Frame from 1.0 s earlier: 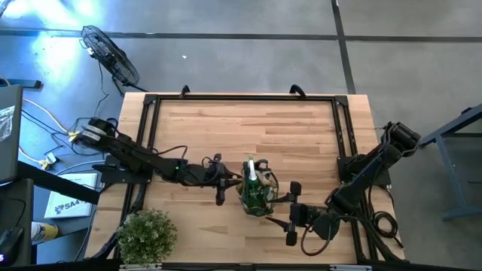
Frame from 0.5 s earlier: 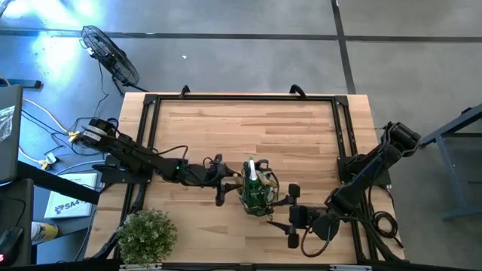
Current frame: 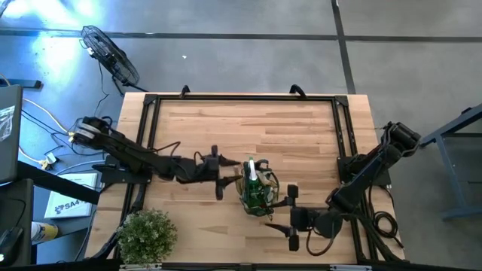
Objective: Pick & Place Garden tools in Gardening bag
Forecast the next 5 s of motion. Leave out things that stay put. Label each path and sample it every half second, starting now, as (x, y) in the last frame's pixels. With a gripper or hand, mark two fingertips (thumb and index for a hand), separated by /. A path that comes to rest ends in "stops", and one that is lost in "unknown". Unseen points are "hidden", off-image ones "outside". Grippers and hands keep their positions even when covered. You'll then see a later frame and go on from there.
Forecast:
robot's left gripper: (242, 165)/(244, 177) (222, 143)/(226, 154) (195, 142)/(197, 147) (179, 136)/(179, 136) (181, 140)/(181, 140) (189, 155)/(189, 155) (190, 161)/(190, 161) (190, 168)/(190, 168) (188, 174)/(188, 174) (190, 168)/(190, 168) (190, 170)/(190, 170)
robot's right gripper: (265, 223)/(265, 208) (276, 201)/(277, 185) (288, 173)/(288, 171) (296, 179)/(296, 179) (307, 159)/(307, 159) (308, 158)/(308, 158) (303, 164)/(303, 164) stops

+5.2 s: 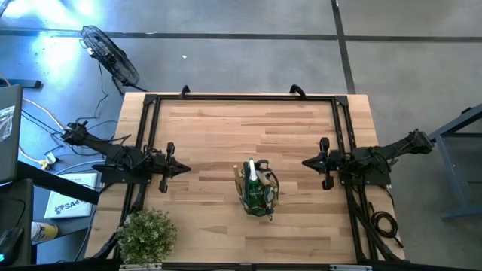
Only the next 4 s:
human hand: outside outside outside outside outside (0, 257)/(9, 246) (0, 253)/(8, 243) (0, 248)/(7, 238) (0, 243)/(6, 234)
robot's left gripper: (190, 170)/(190, 170) (188, 165)/(188, 165) (190, 145)/(190, 145) stops

